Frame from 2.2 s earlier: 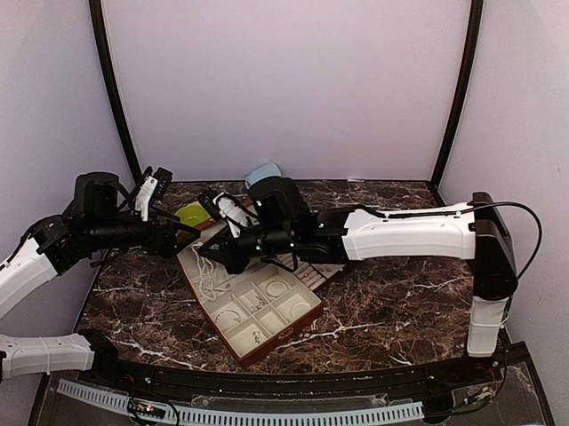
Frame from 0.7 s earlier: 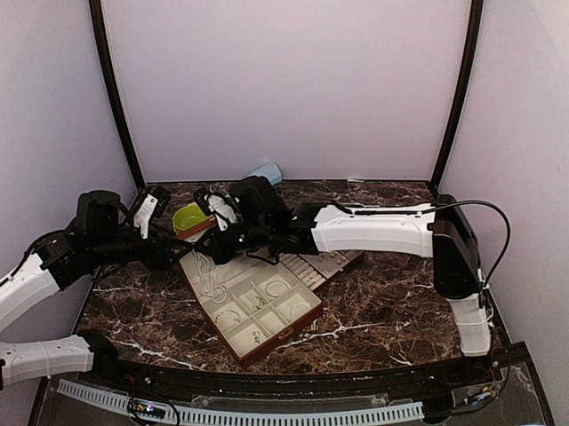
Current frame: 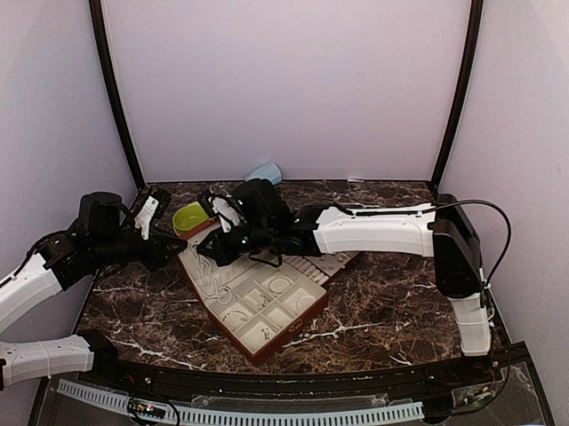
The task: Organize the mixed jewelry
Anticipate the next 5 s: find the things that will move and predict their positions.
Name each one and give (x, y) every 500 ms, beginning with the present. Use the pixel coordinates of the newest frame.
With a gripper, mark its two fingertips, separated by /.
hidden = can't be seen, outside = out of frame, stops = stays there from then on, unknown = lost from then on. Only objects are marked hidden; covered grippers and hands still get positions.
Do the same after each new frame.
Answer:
robot's right gripper: (201, 249)/(201, 249) (209, 253)/(209, 253) (209, 257)/(210, 256) (216, 263)/(232, 254) (227, 278)/(242, 267) (217, 292)/(232, 277) (213, 298)/(226, 282) (214, 298)/(223, 286) (215, 302)/(222, 292) (219, 293)/(219, 293) (224, 265)/(224, 265)

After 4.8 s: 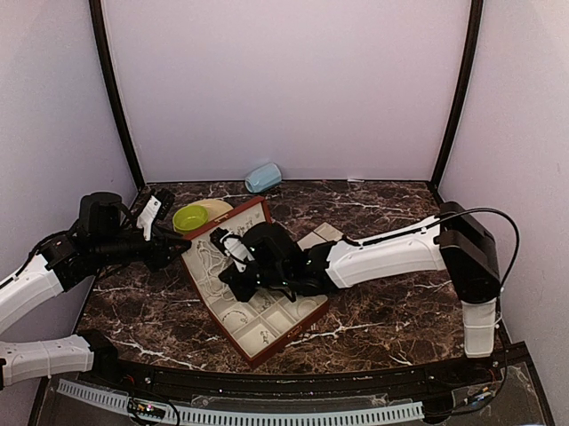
long white pearl necklace: (215, 273) (220, 268) (221, 269) (222, 271) (221, 275) (222, 273) (226, 262) (226, 265) stops
robot's left gripper: (184, 239)/(191, 245) (184, 239)/(190, 245) (187, 243)/(201, 257) (198, 241)/(212, 258) (199, 244)/(208, 254) stops
robot's right gripper: (221, 277)/(222, 277) (227, 262)/(227, 262) (228, 268)/(228, 267) (227, 269)/(228, 268) (235, 278)/(235, 278) (235, 277)/(236, 277) (235, 246)/(235, 246) (234, 249)/(235, 249) (241, 265)/(242, 264) (238, 249)/(239, 248) (238, 257)/(238, 257)

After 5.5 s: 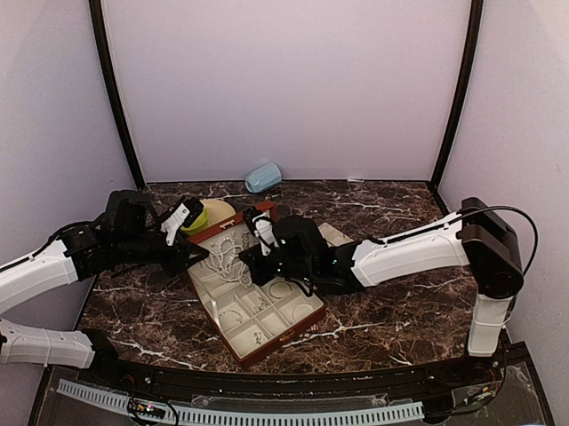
red-brown jewelry box: (252, 284) (252, 284) (252, 284) (252, 284) (252, 284) (252, 284) (251, 284) (249, 278) (247, 273) (246, 267) (244, 267)
long white pearl necklace: (228, 267) (227, 268) (226, 269) (226, 269) (227, 271) (227, 276) (223, 276) (221, 271) (219, 265) (217, 259) (215, 257)
robot's left gripper: (201, 245)/(207, 253) (201, 246)/(207, 253) (201, 245)/(207, 253) (200, 245)/(206, 253) (199, 245)/(206, 252) (199, 245)/(205, 253) (197, 245)/(204, 252) (195, 243)/(202, 250) (198, 231)/(205, 238) (190, 218)/(201, 229) (183, 202)/(202, 219)
robot's right gripper: (242, 255)/(242, 255) (238, 255)/(239, 255) (239, 256)/(239, 256) (238, 257)/(238, 257) (243, 270)/(243, 269) (239, 274)/(251, 267) (239, 270)/(259, 258) (246, 276)/(266, 266) (278, 260)/(298, 252) (278, 263)/(294, 256) (278, 263)/(289, 257)

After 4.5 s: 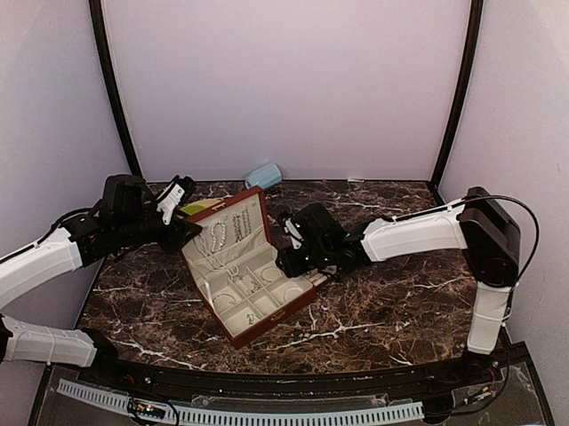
red-brown jewelry box: (246, 267) (245, 267) (244, 267) (244, 257) (244, 250) stops
long white pearl necklace: (217, 259) (215, 257) (213, 256) (219, 242) (226, 235) stops
robot's left gripper: (190, 218)/(201, 229) (183, 202)/(202, 219) (167, 174)/(190, 186) (157, 169)/(182, 179) (160, 174)/(185, 182) (159, 180)/(185, 186) (152, 182)/(178, 187) stops
robot's right gripper: (278, 263)/(294, 256) (278, 263)/(289, 257) (279, 261)/(283, 260) (285, 259)/(287, 259) (285, 257)/(298, 257) (270, 227)/(290, 224) (215, 235)/(227, 230) (207, 234)/(219, 229) (211, 231)/(222, 227) (212, 232)/(224, 227) (215, 228)/(224, 225)

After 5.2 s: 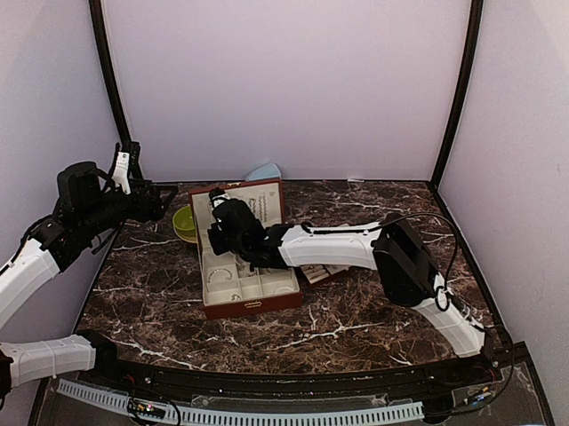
long white pearl necklace: (226, 235) (220, 227) (218, 217) (225, 207) (245, 231) (260, 253) (269, 275) (271, 281) (277, 288) stops
robot's left gripper: (151, 183)/(176, 188) (152, 184)/(176, 189) (152, 185)/(177, 190) (156, 185)/(179, 191) (167, 192)/(187, 198) stops
robot's right gripper: (216, 227)/(223, 224) (217, 227)/(218, 226) (208, 188)/(209, 188) (223, 201)/(224, 201) (246, 224)/(247, 223) (255, 247)/(255, 246) (271, 278)/(272, 277) (274, 281)/(275, 281) (280, 292)/(285, 284) (265, 281)/(271, 274) (259, 285)/(262, 282)

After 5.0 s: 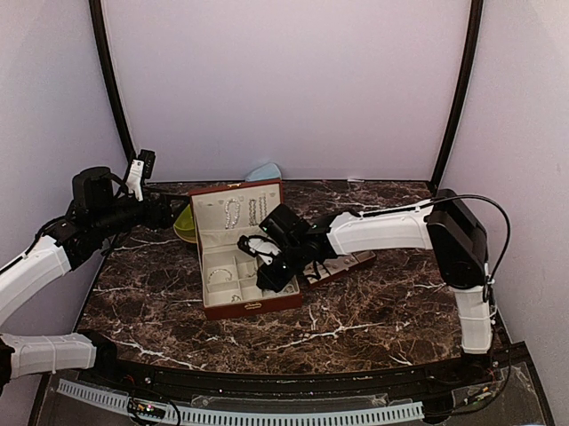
robot's left gripper: (168, 193)/(188, 199) (167, 192)/(188, 199) (167, 192)/(187, 198) (166, 192)/(187, 198) (161, 191)/(183, 196) (156, 191)/(180, 196) (156, 191)/(180, 196) (156, 191)/(180, 196) (163, 192)/(185, 199) (234, 222)/(250, 240) (299, 244)/(312, 261)
robot's right gripper: (259, 286)/(262, 283) (260, 282)/(260, 282) (269, 285)/(269, 285) (277, 272)/(280, 270) (318, 256)/(334, 251) (372, 267)/(385, 266) (367, 271)/(378, 270) (369, 272)/(372, 272) (379, 275)/(379, 275) (378, 261)/(378, 261) (369, 246)/(369, 246)

